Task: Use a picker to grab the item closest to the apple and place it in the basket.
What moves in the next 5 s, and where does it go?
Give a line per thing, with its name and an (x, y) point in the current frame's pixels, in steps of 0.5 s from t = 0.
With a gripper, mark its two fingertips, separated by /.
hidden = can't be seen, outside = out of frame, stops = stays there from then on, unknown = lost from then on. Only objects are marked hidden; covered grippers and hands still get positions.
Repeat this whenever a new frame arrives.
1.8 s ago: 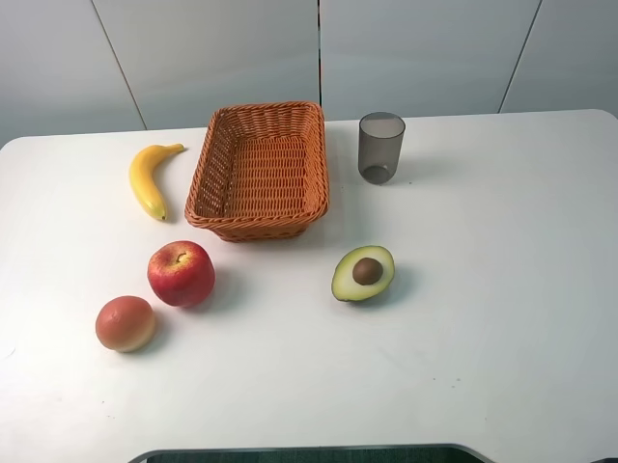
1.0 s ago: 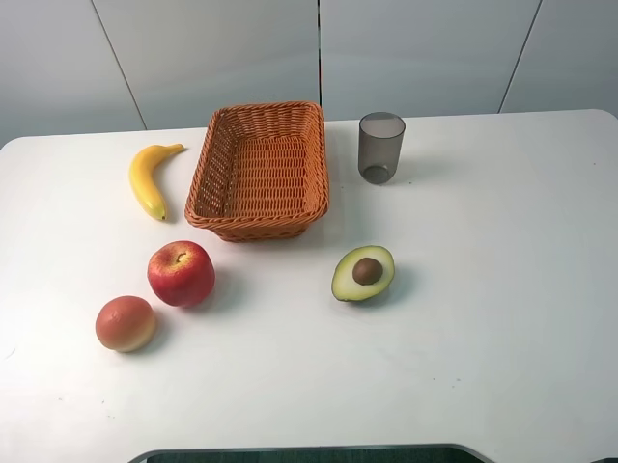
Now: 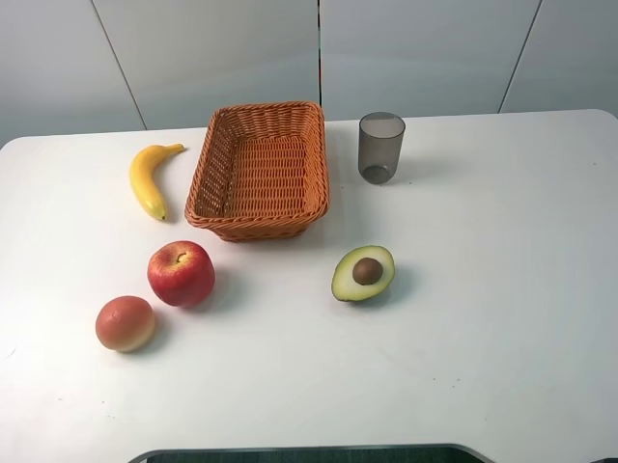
black robot gripper: outside outside outside (33, 270)/(75, 323) (72, 289)/(116, 343) (90, 301)/(132, 352) (103, 298)/(145, 346) (109, 304)/(151, 350) (113, 307)/(151, 349) (115, 309)/(149, 347) (108, 308)/(143, 348)

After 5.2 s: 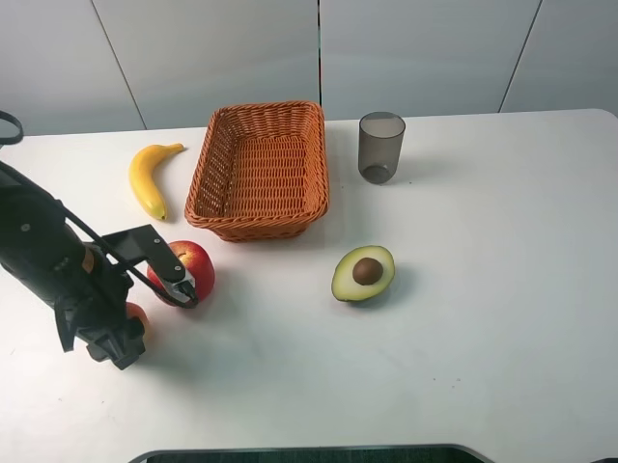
orange-red peach: (121, 328) (99, 275) (120, 191) (199, 151) (239, 157) (250, 167) (256, 176) (257, 181) stops
black robot gripper: (103, 308)/(139, 348) (76, 258)/(123, 295) (91, 184)/(153, 204) (170, 150)/(227, 160) (214, 157)/(264, 163) (225, 165)/(274, 169) (226, 162)/(277, 165) (213, 141)/(269, 147) (140, 120)/(206, 128) (5, 147)/(84, 153) outside

